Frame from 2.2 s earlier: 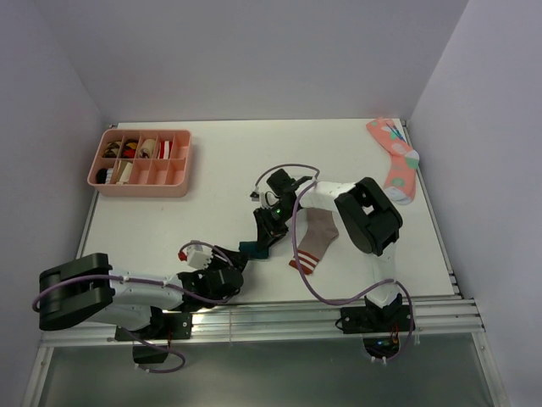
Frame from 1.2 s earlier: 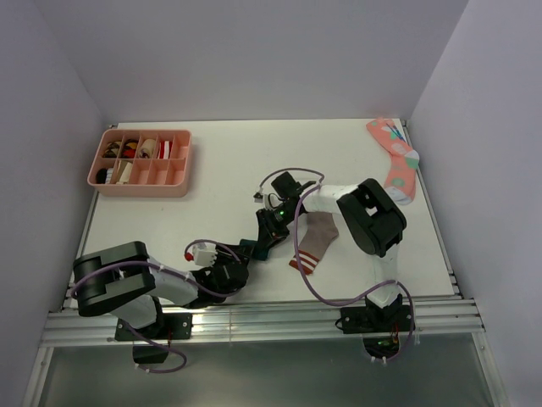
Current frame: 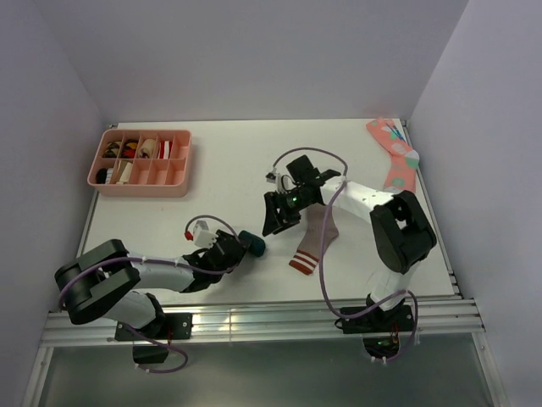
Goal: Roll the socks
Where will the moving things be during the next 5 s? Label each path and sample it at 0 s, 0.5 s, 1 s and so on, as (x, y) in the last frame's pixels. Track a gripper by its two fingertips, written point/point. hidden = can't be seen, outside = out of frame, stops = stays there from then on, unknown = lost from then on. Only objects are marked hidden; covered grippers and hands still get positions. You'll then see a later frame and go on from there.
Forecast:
rolled dark teal sock: (252, 243) (244, 222) (207, 175) (169, 148) (172, 156) (174, 164) (177, 165) (178, 167) stops
robot's left gripper: (246, 244)/(249, 239) (240, 227)/(244, 224) (203, 173)/(206, 170) (168, 148)/(170, 146) (169, 152)/(170, 151) (171, 163)/(172, 161) (176, 164)/(178, 163) (176, 169)/(178, 168) (179, 174)/(181, 173) (178, 173)/(185, 170) (169, 162)/(181, 157)
robot's right gripper: (263, 234)/(273, 232) (284, 205)/(294, 202) (297, 199)/(307, 195) (302, 196)/(311, 191) (303, 201)/(312, 195) (303, 202)/(311, 196) (303, 202)/(311, 197) (303, 206)/(312, 201) stops

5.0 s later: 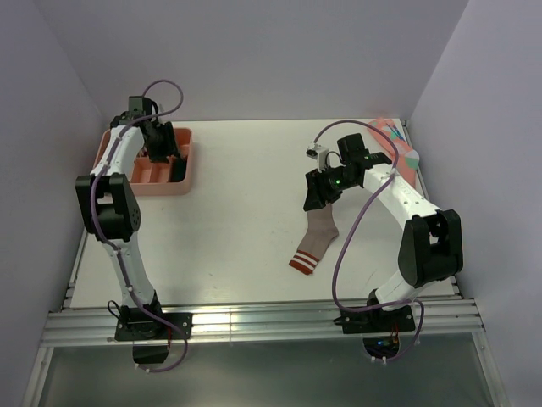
brown sock with red striped cuff: (317, 232) (317, 232) (317, 232) (317, 232) (317, 232) (316, 232) (298, 220) (282, 210) stops
robot's left gripper: (169, 162)/(181, 157) (182, 153)/(195, 149) (198, 170)/(210, 165) (195, 167)/(208, 162) (195, 164)/(209, 159) (196, 163)/(209, 158) (182, 163)/(195, 157) (177, 172)/(190, 165) (182, 184)/(194, 177) stops
robot's right gripper: (305, 208)/(313, 203) (317, 230)/(326, 219) (304, 262)/(310, 248) (295, 265)/(302, 253) (291, 267)/(297, 255) (290, 265)/(294, 258) (273, 248)/(274, 245) (252, 242)/(256, 233) (259, 242)/(265, 230) (261, 252)/(267, 240) (263, 248)/(266, 242)

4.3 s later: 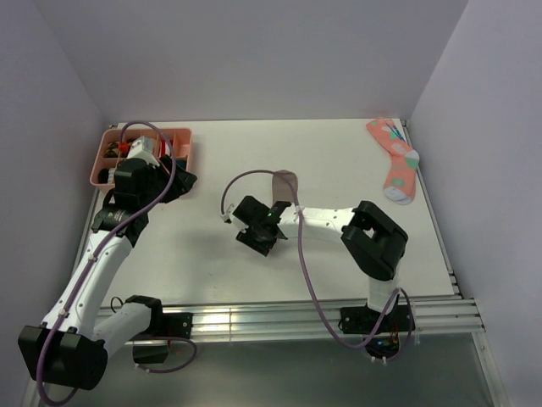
brown sock with red striped cuff: (282, 210) (281, 212) (280, 214) (279, 218) stops
robot's left gripper: (182, 183)/(194, 177) (182, 184)/(195, 178) (187, 193)/(197, 188) (219, 218)/(226, 218) (241, 229)/(248, 232) (259, 235)/(266, 240) (265, 244)/(271, 250) (268, 250)/(273, 255) (269, 251)/(272, 255) (273, 249)/(273, 249) (271, 248)/(271, 248)
robot's right gripper: (262, 250)/(268, 238) (262, 250)/(267, 242) (264, 251)/(265, 247) (267, 253)/(269, 251) (273, 256)/(275, 256) (275, 257)/(277, 257) (276, 256)/(278, 256) (277, 255)/(278, 255) (279, 252)/(280, 252) (280, 252)/(282, 252) (280, 238)/(284, 236)

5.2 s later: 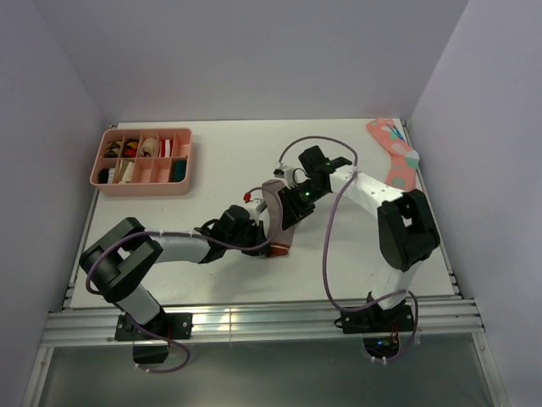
brown sock with red striped cuff: (279, 219) (279, 221) (277, 223) (277, 223) (277, 224) (276, 224) (274, 225) (274, 225) (274, 225) stops
robot's left gripper: (271, 249)/(271, 249) (271, 253)/(271, 253) (272, 255)/(272, 255) (269, 255)/(269, 255) (267, 256)/(267, 256) (265, 256)/(265, 256) (263, 257)/(263, 257) stops
robot's right gripper: (283, 228)/(288, 225) (298, 210)/(303, 206) (288, 244)/(290, 237) (282, 266)/(282, 259) (276, 269)/(275, 263) (275, 264)/(274, 259) (268, 260)/(267, 254) (270, 264)/(269, 259) (270, 266)/(269, 260) (270, 266)/(268, 257) (270, 257)/(270, 254)

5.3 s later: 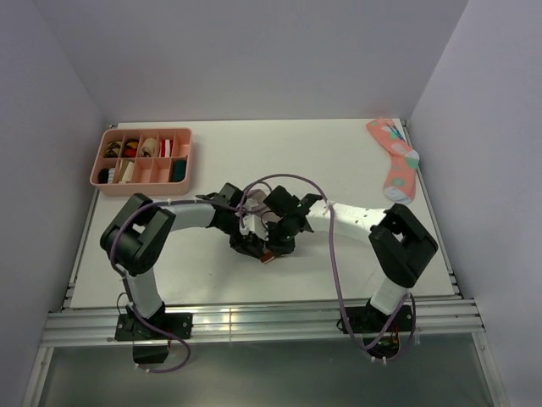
brown sock with red striped cuff: (268, 226) (274, 228) (277, 227) (278, 227) (279, 227) (280, 227) (280, 228) (281, 229) (280, 231) (278, 232) (274, 238)
robot's left gripper: (260, 257)/(263, 256) (252, 247)/(258, 245) (263, 240)/(267, 240) (278, 243)/(283, 247) (283, 250)/(288, 254) (282, 253)/(287, 257) (285, 254)/(286, 255) (291, 254)/(293, 255) (287, 254)/(288, 254) (278, 256)/(279, 256) (274, 266)/(275, 265)
robot's right gripper: (275, 255)/(275, 252) (281, 260)/(281, 257) (286, 257)/(286, 255) (287, 257)/(287, 256) (287, 257)/(288, 256) (288, 255)/(289, 255) (289, 254)/(290, 254) (289, 243)/(293, 239) (305, 221)/(311, 217) (307, 244)/(309, 234) (290, 263)/(289, 251)

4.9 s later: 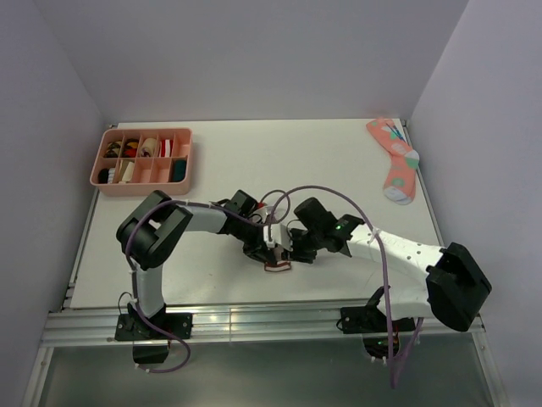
robot's left gripper: (274, 265)/(275, 265) (272, 268)/(273, 267) (271, 268)/(272, 268) (270, 268)/(271, 267) (270, 268)/(272, 267) (270, 257)/(272, 256) (266, 247)/(268, 246) (261, 253)/(263, 253) (262, 250)/(266, 251) (280, 244)/(285, 247) (282, 252)/(286, 255)
robot's right gripper: (291, 260)/(291, 248) (285, 277)/(282, 268) (281, 274)/(279, 265) (281, 275)/(279, 266) (279, 271)/(278, 267) (282, 264)/(281, 261) (288, 269)/(288, 267) (289, 267)/(288, 265) (290, 261)/(290, 260) stops

